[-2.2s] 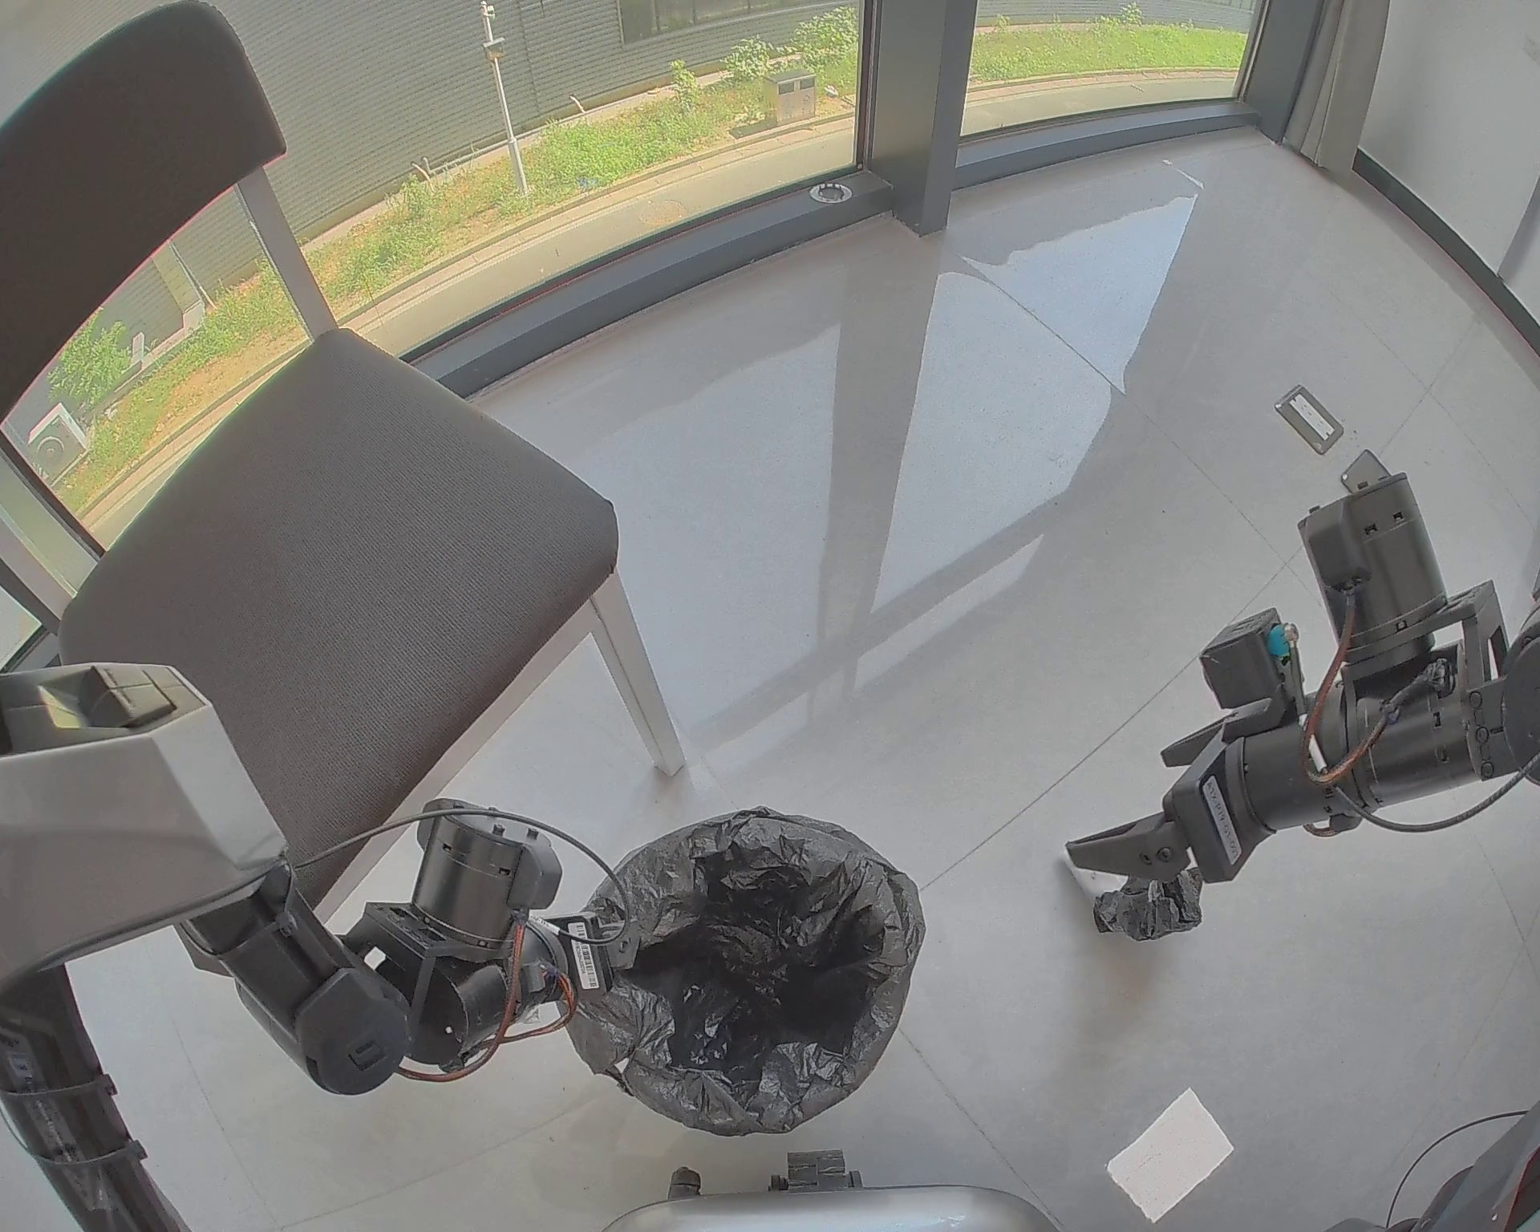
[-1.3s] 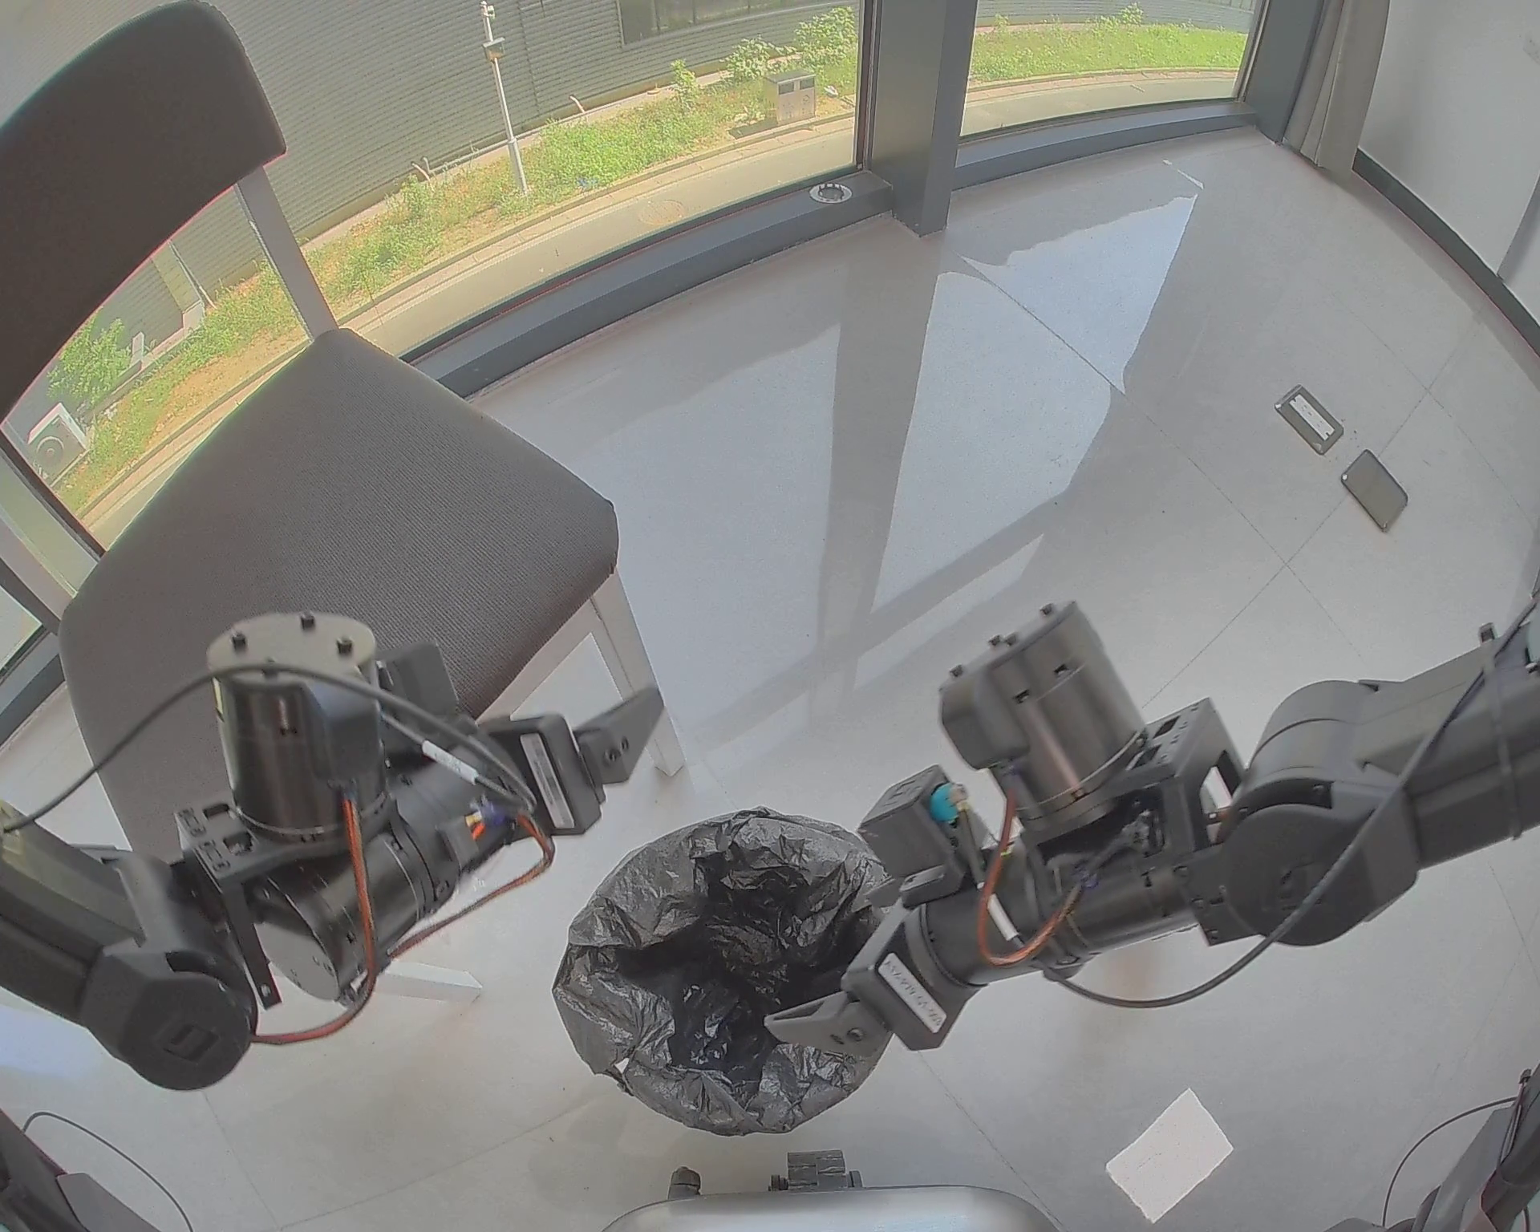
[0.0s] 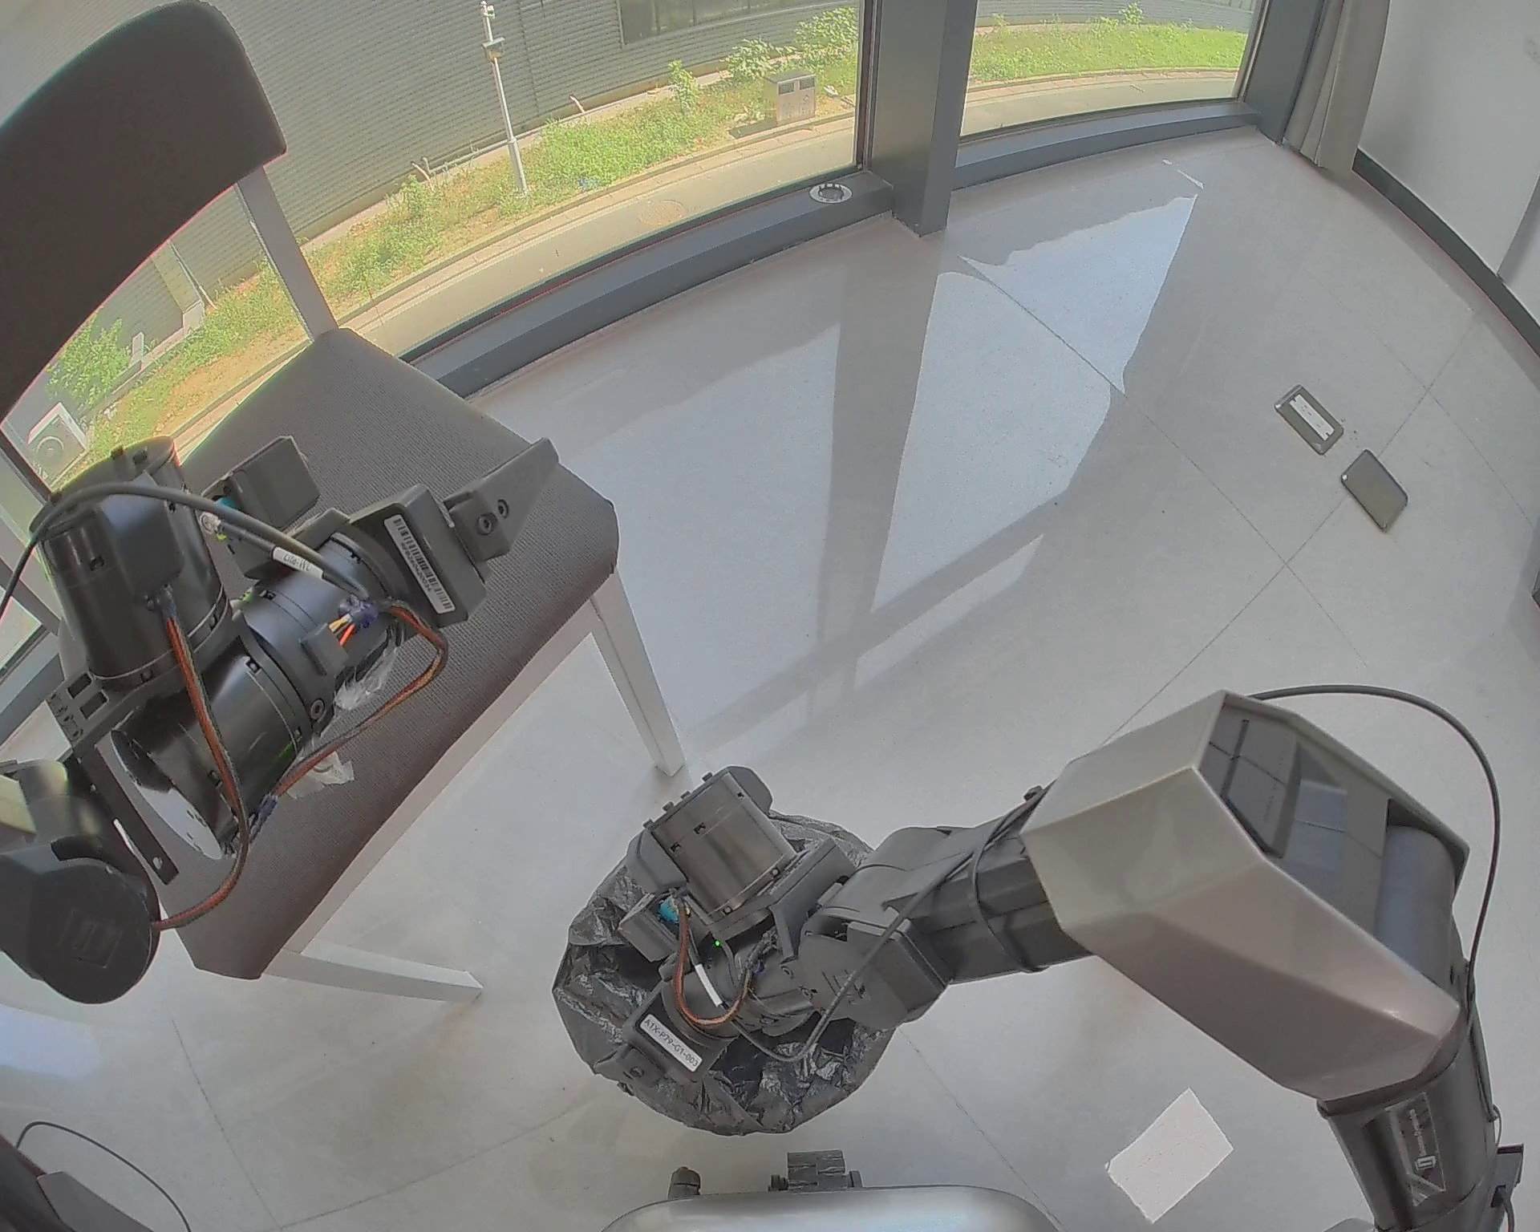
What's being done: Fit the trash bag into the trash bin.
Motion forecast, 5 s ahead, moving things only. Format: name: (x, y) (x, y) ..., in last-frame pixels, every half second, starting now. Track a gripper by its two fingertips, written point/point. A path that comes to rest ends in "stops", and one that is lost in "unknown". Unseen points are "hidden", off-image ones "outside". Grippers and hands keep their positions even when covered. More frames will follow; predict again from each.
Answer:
robot's left gripper: (419, 510)/(553, 462) (403, 502)/(534, 452) (398, 501)/(529, 452) (403, 502)/(534, 454) (401, 515)/(532, 469) (399, 516)/(529, 470) (400, 511)/(530, 464) (404, 507)/(533, 461) (414, 517)/(546, 476) (481, 535)/(621, 507) (671, 557)/(829, 602)
robot's right gripper: (607, 1066)/(686, 976) (618, 1039)/(696, 957) (613, 1027)/(691, 949) (645, 1001)/(660, 986) (631, 978)/(635, 974) (610, 1000)/(614, 996) (560, 1009)/(564, 1005) (539, 1014)/(543, 1010) (575, 1030)/(664, 932) (713, 938)/(821, 843) (993, 854)/(1103, 768)

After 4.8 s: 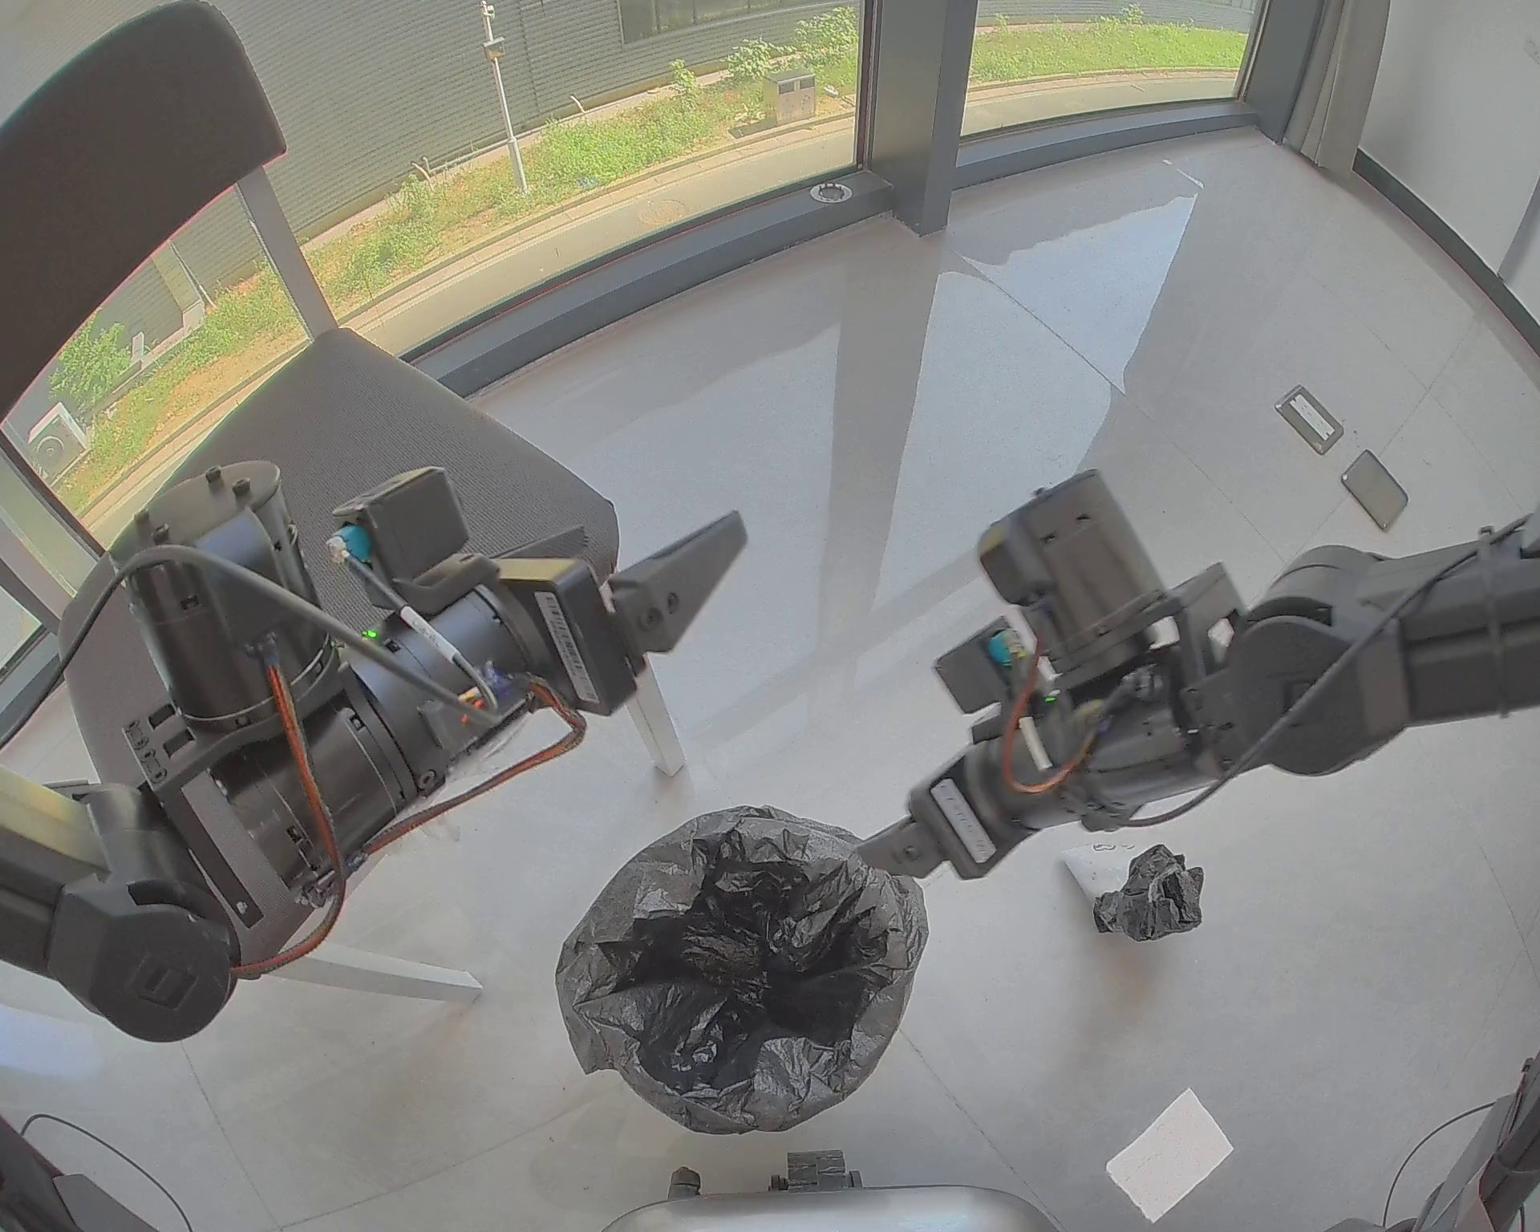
black trash bag roll in white wrapper: (1136, 888) (1136, 888) (1136, 888) (1136, 888) (1136, 888) (1131, 891) (1143, 854) (1135, 835) (1045, 873) (915, 929) (784, 985)
robot's left gripper: (591, 538)/(745, 541) (739, 542)/(895, 627) (789, 441)/(948, 546) (736, 358)/(895, 449) (703, 308)/(867, 383) (680, 320)/(841, 395) (673, 398)/(831, 462) (527, 460)/(663, 538) (250, 405)/(364, 452) (187, 414)/(295, 457) (179, 429)/(283, 477)
robot's right gripper: (870, 848)/(985, 761) (1166, 940)/(1259, 852) (1230, 940)/(1312, 869) (1150, 976)/(1227, 917) (1120, 945)/(1193, 894) (1152, 909)/(1169, 898) (1179, 878)/(1183, 875) (1232, 825)/(1236, 820) (1132, 828)/(1137, 820) (906, 871)/(911, 861) (806, 1008)/(810, 999)

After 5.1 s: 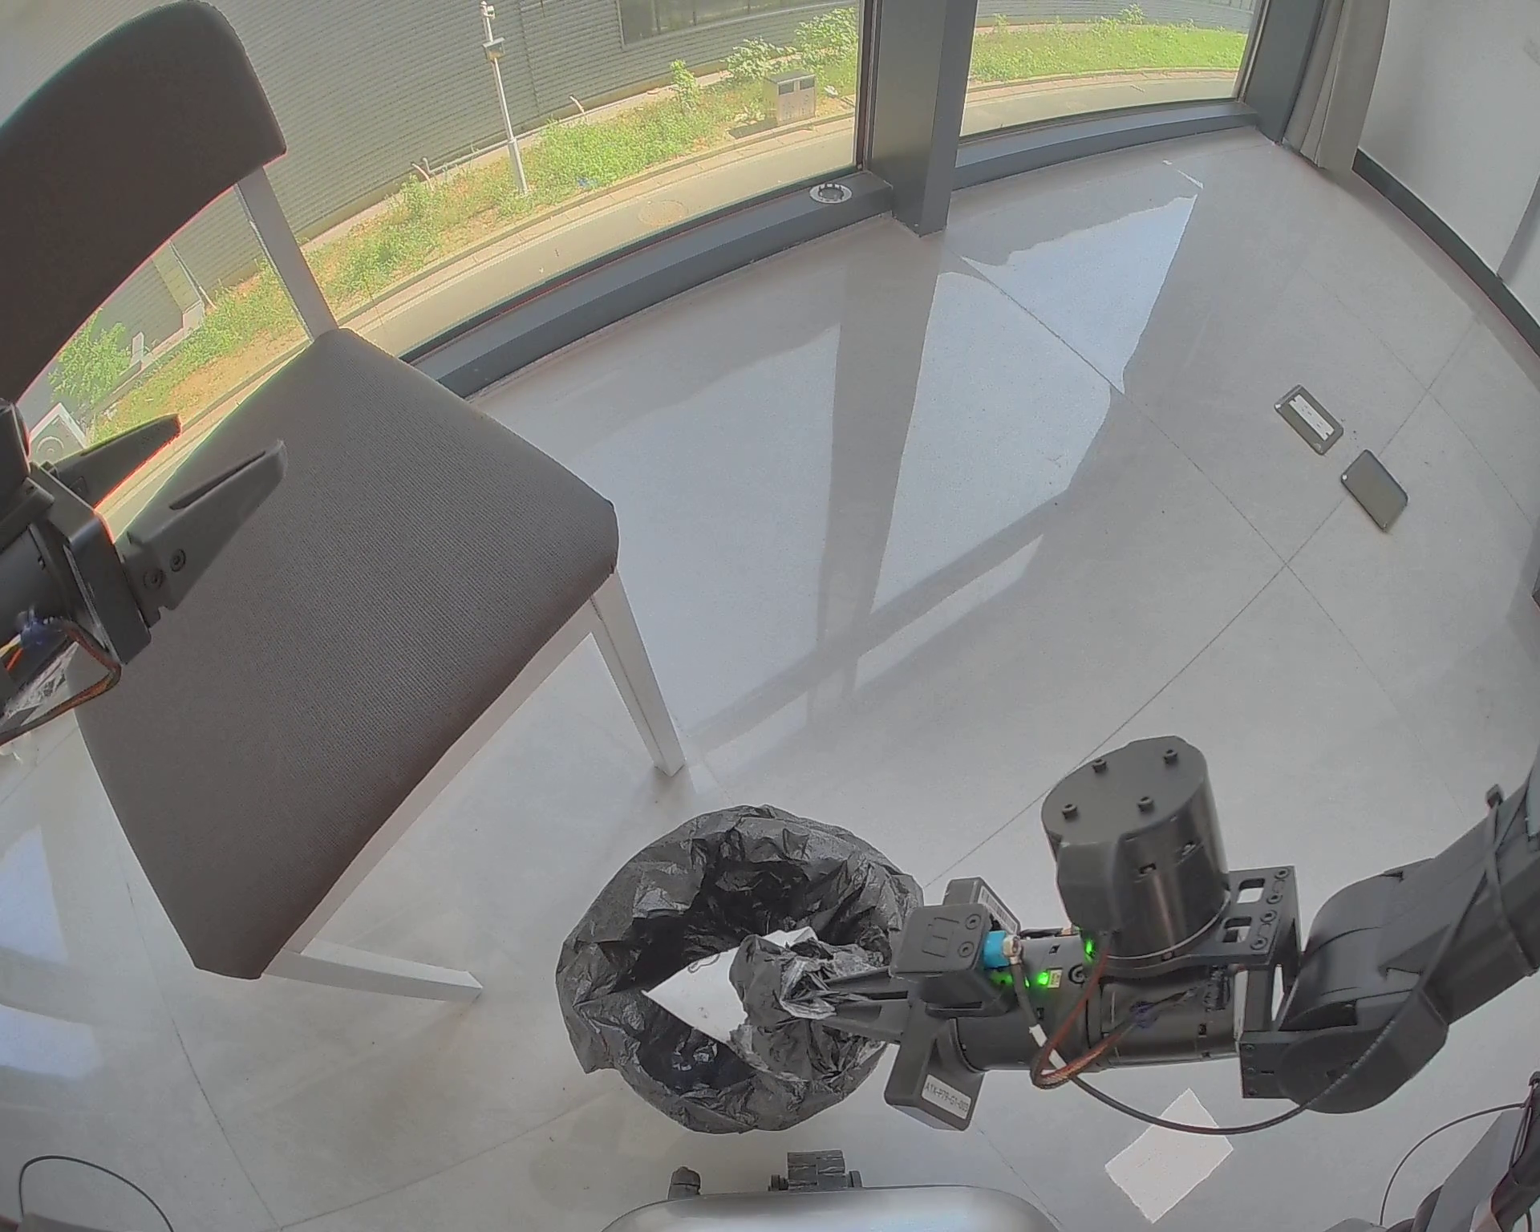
robot's left gripper: (177, 424)/(280, 466) (163, 410)/(262, 446) (158, 416)/(256, 452) (169, 461)/(270, 511) (142, 544)/(250, 608) outside outside outside outside outside (78, 1030)/(192, 1097)
robot's right gripper: (811, 1009)/(815, 1000) (782, 978)/(785, 971) (746, 1003)/(798, 896) (765, 956)/(853, 834) (1106, 719)/(1221, 637) outside outside outside (1447, 1039)/(1530, 977) stops

